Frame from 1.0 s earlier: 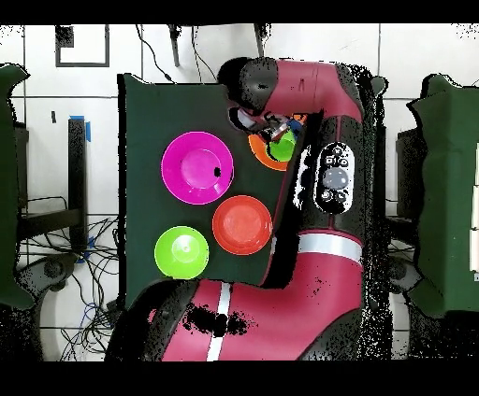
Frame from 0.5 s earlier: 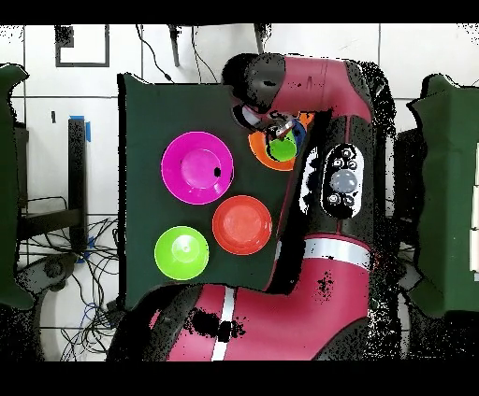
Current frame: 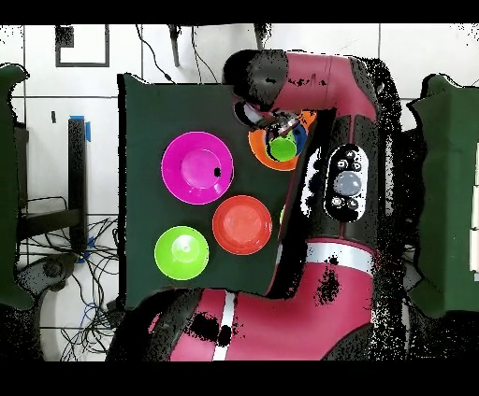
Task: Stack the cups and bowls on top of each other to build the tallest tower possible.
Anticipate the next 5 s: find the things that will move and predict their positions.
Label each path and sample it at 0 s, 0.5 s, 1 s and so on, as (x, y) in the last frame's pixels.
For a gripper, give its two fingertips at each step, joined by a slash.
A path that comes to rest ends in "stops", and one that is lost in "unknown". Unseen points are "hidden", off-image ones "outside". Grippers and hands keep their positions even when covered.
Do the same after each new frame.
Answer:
gripper: (276, 119)/(285, 132) (276, 117)/(286, 130) (274, 117)/(284, 130) (273, 117)/(282, 130) (274, 111)/(283, 125) (272, 117)/(281, 130) (271, 122)/(279, 135) (272, 122)/(281, 135) (275, 118)/(284, 132) (278, 131)/(287, 144) (275, 153)/(283, 165)

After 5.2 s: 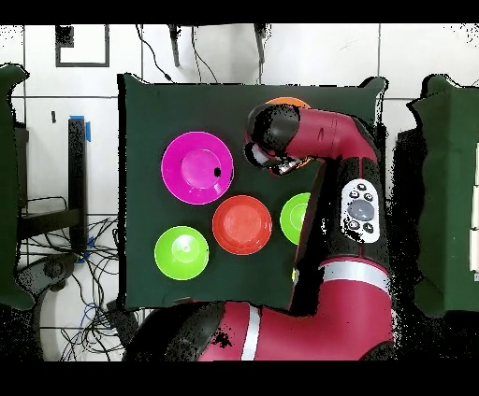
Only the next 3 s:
green cup: hidden hidden (296, 168) (294, 167) (290, 167) (308, 160) (312, 140)
dark blue cup: hidden hidden (287, 158) (287, 158) (287, 158) (302, 154) (311, 139)
red cup: hidden hidden hidden hidden hidden (289, 143) (294, 135)
gripper: (274, 157)/(283, 169) (279, 151)/(284, 160) (281, 154)/(281, 154) (283, 149)/(283, 149) (284, 133)/(288, 140) (295, 120)/(305, 132) (328, 127)/(340, 137)

